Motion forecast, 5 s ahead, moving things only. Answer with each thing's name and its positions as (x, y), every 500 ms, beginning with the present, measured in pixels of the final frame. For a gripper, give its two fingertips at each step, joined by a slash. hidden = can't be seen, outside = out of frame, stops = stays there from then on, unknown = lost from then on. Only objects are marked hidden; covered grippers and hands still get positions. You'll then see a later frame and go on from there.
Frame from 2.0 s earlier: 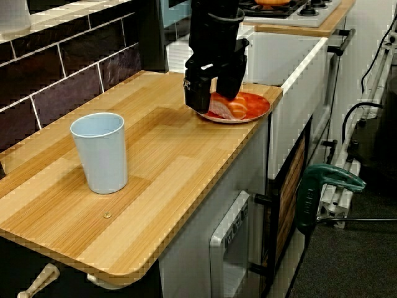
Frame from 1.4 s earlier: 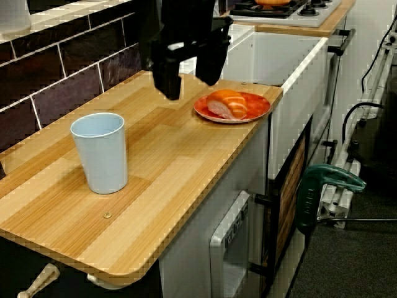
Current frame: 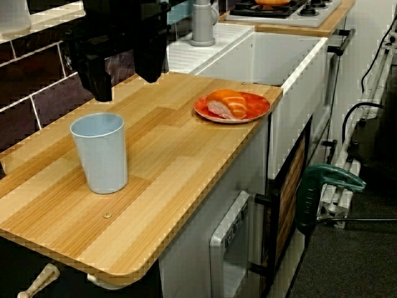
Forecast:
light blue cup: (101, 153) (101, 153) (101, 153) (105, 147) (126, 124) (147, 101) (156, 93) (162, 88) (166, 86) stops
black robot gripper: (105, 101)/(151, 82) (109, 119)/(155, 99) (111, 135)/(153, 117) (114, 141)/(147, 127) (135, 118)/(160, 108) (157, 95)/(173, 89) (166, 88)/(180, 84) (172, 85)/(185, 83) (175, 79)/(192, 77) (176, 67)/(201, 65) (177, 54)/(210, 52)

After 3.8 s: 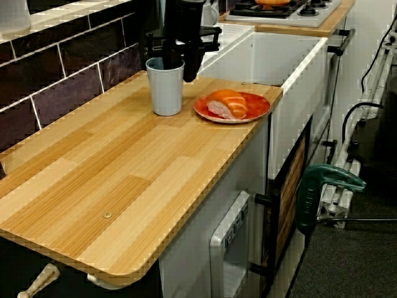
light blue cup: (166, 86) (166, 86) (166, 86) (166, 87) (166, 87) (166, 87) (166, 88) (165, 89) (155, 98) (143, 109) (136, 120)
black robot gripper: (175, 84)/(188, 82) (176, 72)/(197, 70) (177, 59)/(206, 57) (178, 47)/(215, 45) (176, 59)/(215, 58) (174, 76)/(212, 77) (166, 88)/(204, 89) (149, 91)/(188, 91) (136, 102)/(177, 100) (125, 114)/(168, 112) (117, 127)/(163, 124)

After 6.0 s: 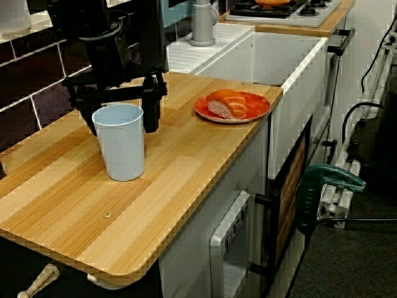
black robot gripper: (99, 137)/(150, 132) (102, 120)/(151, 113) (106, 103)/(153, 94) (110, 90)/(157, 78) (120, 88)/(164, 75) (104, 98)/(148, 82) (89, 108)/(131, 88) (74, 130)/(115, 106) (59, 160)/(100, 132) (51, 189)/(92, 157) (69, 209)/(106, 179)

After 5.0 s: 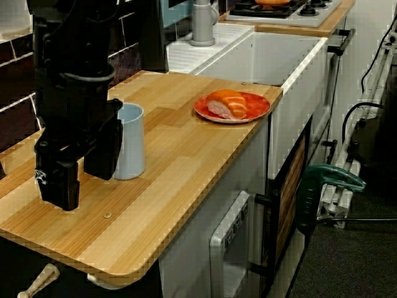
light blue cup: (121, 141) (125, 133) (130, 126) (131, 121) (130, 117) (130, 113) (129, 112) (127, 111) (127, 110) (129, 109) (132, 107)
black robot gripper: (69, 209)/(106, 179) (88, 200)/(124, 171) (108, 190)/(141, 162) (119, 180)/(151, 154) (123, 169)/(155, 145) (128, 158)/(159, 137) (120, 159)/(151, 136) (109, 162)/(140, 138) (90, 167)/(123, 142) (81, 171)/(114, 146) (85, 172)/(117, 148)

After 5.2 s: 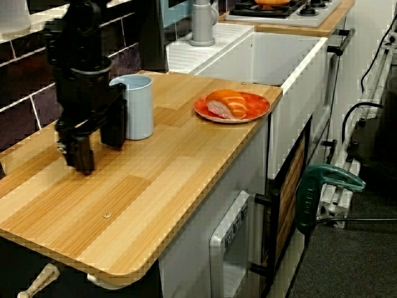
light blue cup: (134, 106) (147, 95) (161, 84) stops
salmon sushi toy: (227, 104) (227, 104) (227, 104) (227, 104) (227, 104) (227, 104) (227, 104) (227, 104) (227, 104) (225, 105) (206, 98)
black robot gripper: (87, 173)/(118, 148) (112, 158)/(141, 137) (137, 142)/(164, 126) (146, 134)/(173, 117) (158, 124)/(186, 107) (176, 113)/(205, 95) (195, 110)/(224, 94) (214, 110)/(242, 96) (223, 112)/(250, 99) (218, 117)/(242, 104) (198, 113)/(221, 98)

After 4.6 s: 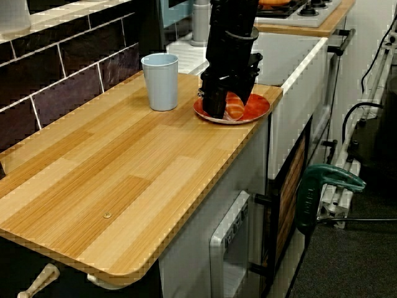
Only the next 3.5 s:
salmon sushi toy: (225, 105) (201, 96) (178, 87) (157, 85) (150, 115) (142, 145) (145, 150) (150, 150)
black robot gripper: (217, 119)/(241, 106) (193, 111)/(217, 97) (170, 104)/(192, 88) (148, 103)/(171, 85) (134, 125)/(159, 105) (120, 147)/(148, 126) (127, 156)/(155, 133) (137, 161)/(165, 136)

